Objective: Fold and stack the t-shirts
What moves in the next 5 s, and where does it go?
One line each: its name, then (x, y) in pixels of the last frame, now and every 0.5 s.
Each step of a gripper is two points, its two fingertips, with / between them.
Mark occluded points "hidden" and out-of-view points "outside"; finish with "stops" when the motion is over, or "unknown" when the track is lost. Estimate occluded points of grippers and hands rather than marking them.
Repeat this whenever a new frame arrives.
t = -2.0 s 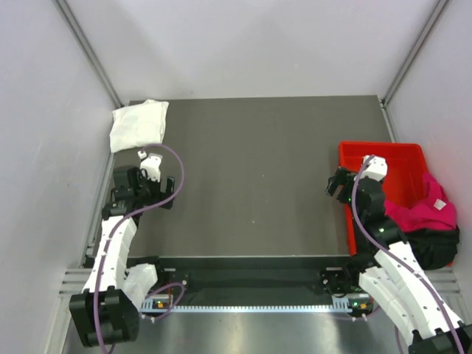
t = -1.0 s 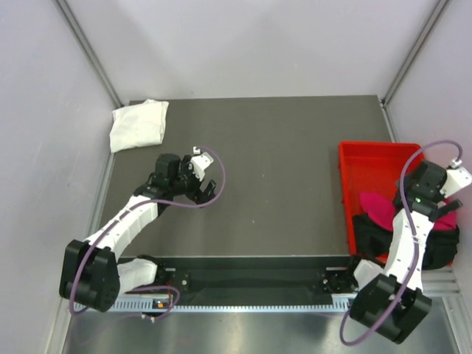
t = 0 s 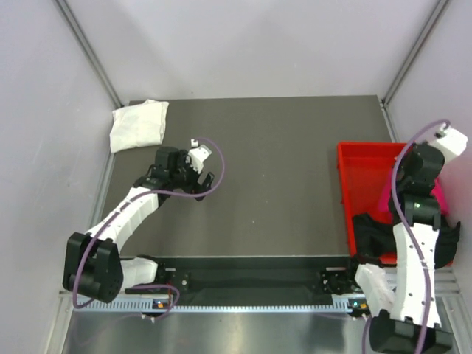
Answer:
pink t-shirt: (413, 190) (285, 151) (250, 207) (249, 216) (249, 216) (244, 210) (213, 173) (198, 126) (223, 141) (248, 176) (257, 189)
robot's left gripper: (194, 174)/(210, 189) (145, 161)/(168, 167) (148, 161)/(170, 167) (197, 180)/(212, 195) (221, 212)/(227, 226) (195, 181)/(195, 181) (128, 113)/(128, 113) (89, 76)/(89, 76) (178, 131)/(178, 131) (260, 225)/(260, 225) (265, 211)/(266, 236)
robot's right gripper: (415, 158)/(416, 158) (300, 109)/(300, 109) (281, 133)/(284, 133) (295, 170)/(315, 171) (280, 198)/(296, 197) (299, 182)/(299, 182) (299, 119)/(300, 119) (276, 47)/(276, 47) (297, 96)/(297, 96) (313, 122)/(314, 122) (317, 121)/(335, 126)

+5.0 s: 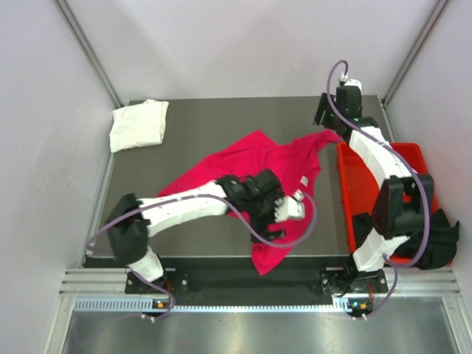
pink t-shirt: (257, 189) (257, 189) (257, 189) (258, 189) (246, 168) (242, 161) (240, 160) (228, 112) (246, 111) (243, 153) (242, 165)
robot's left gripper: (269, 217)/(269, 242) (169, 177)/(179, 185) (158, 185)/(169, 195) (162, 191)/(164, 193) (160, 183)/(160, 183) (115, 122)/(115, 122) (118, 134)/(118, 134) (103, 62)/(103, 62) (130, 126)/(130, 126) (156, 210)/(156, 210) (147, 198)/(159, 208)
robot's right gripper: (316, 118)/(335, 122) (291, 197)/(308, 200) (281, 224)/(296, 229) (293, 230)/(293, 230) (302, 204)/(302, 204) (341, 129)/(342, 129) (322, 120)/(322, 120) (329, 40)/(329, 40) (326, 118)/(326, 118) (311, 207)/(311, 207) (300, 167)/(308, 171)

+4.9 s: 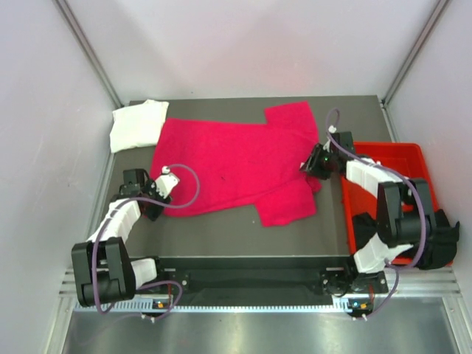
pink t-shirt: (242, 165) (242, 165) (242, 166) (242, 169) (242, 169) (240, 162) (239, 156) (239, 156) (239, 156) (239, 157) (240, 167)
robot's left gripper: (148, 203)/(159, 212) (148, 201)/(158, 215) (152, 203)/(161, 217) (158, 205)/(158, 205) (154, 201)/(154, 201) (158, 177)/(158, 177) (162, 173)/(162, 173) (153, 161)/(162, 168) (158, 186)/(166, 196) (162, 186)/(162, 186) (157, 200)/(157, 200)
robot's right gripper: (300, 170)/(307, 174) (309, 186)/(324, 189) (308, 210)/(311, 211) (311, 221)/(311, 221) (310, 229)/(310, 229) (311, 185)/(311, 185) (312, 163)/(312, 163) (310, 159)/(320, 160) (312, 189)/(323, 191) (318, 195)/(318, 195) (325, 194)/(325, 194)

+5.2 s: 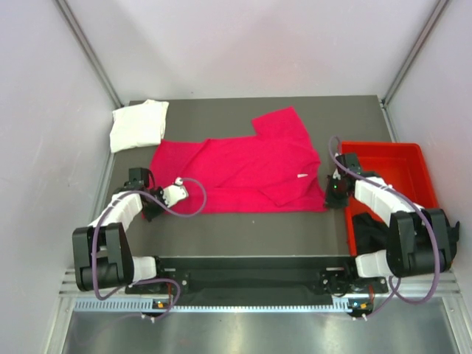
pink t-shirt: (240, 171) (239, 184) stops
robot's left gripper: (157, 213)/(157, 213) (151, 226)/(154, 233) (179, 171)/(186, 186) (251, 197)/(252, 214) (259, 192)/(261, 208) (259, 192)/(261, 208) (259, 192)/(261, 208) (257, 193)/(260, 209) (258, 187)/(261, 204) stops
robot's right gripper: (326, 206)/(326, 206) (324, 221)/(329, 222) (320, 195)/(326, 196) (310, 192)/(311, 193) (297, 183)/(301, 184) (293, 177)/(302, 179) (320, 185)/(321, 186) (313, 192)/(317, 193) (304, 191)/(306, 192) (294, 183)/(301, 184) (297, 184)/(306, 185)

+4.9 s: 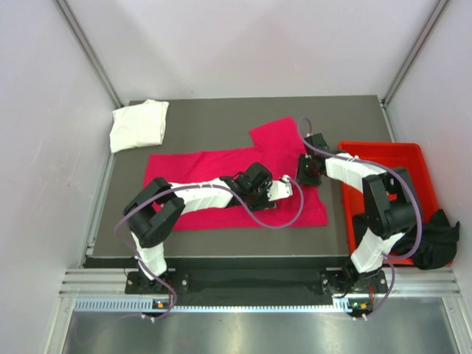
robot's left gripper: (258, 187)/(261, 204) (258, 187)/(261, 204) (258, 187)/(261, 204) (258, 187)/(261, 204) (258, 187)/(261, 204) (257, 185)/(260, 202) (259, 185)/(262, 203) (277, 207)/(276, 225) (276, 207)/(275, 223) (277, 202)/(276, 218) (279, 204)/(278, 217)
robot's right gripper: (297, 184)/(305, 185) (303, 182)/(310, 183) (306, 186)/(307, 186) (314, 189)/(314, 189) (315, 179)/(315, 179) (318, 191)/(319, 191) (321, 184)/(327, 184) (316, 187)/(321, 188) stops

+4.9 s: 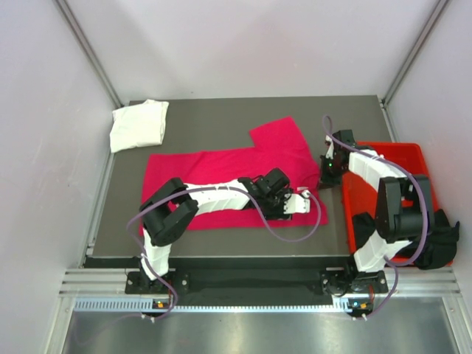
robot's left gripper: (278, 204)/(277, 217) (278, 212)/(278, 212) (274, 203)/(274, 203) (274, 203)/(274, 203) (274, 203)/(274, 203) (271, 200)/(271, 200) (267, 201)/(267, 201) (264, 199)/(263, 213) (264, 179)/(269, 191) (266, 192)/(267, 195) (264, 191)/(264, 191)
robot's right gripper: (318, 188)/(318, 188) (319, 188)/(319, 188) (314, 191)/(319, 192) (311, 192)/(316, 193) (313, 192)/(314, 193) (319, 193)/(319, 193) (317, 198)/(318, 199) (315, 194)/(323, 195) (313, 182)/(321, 183) (312, 187)/(313, 187) (311, 184)/(311, 184)

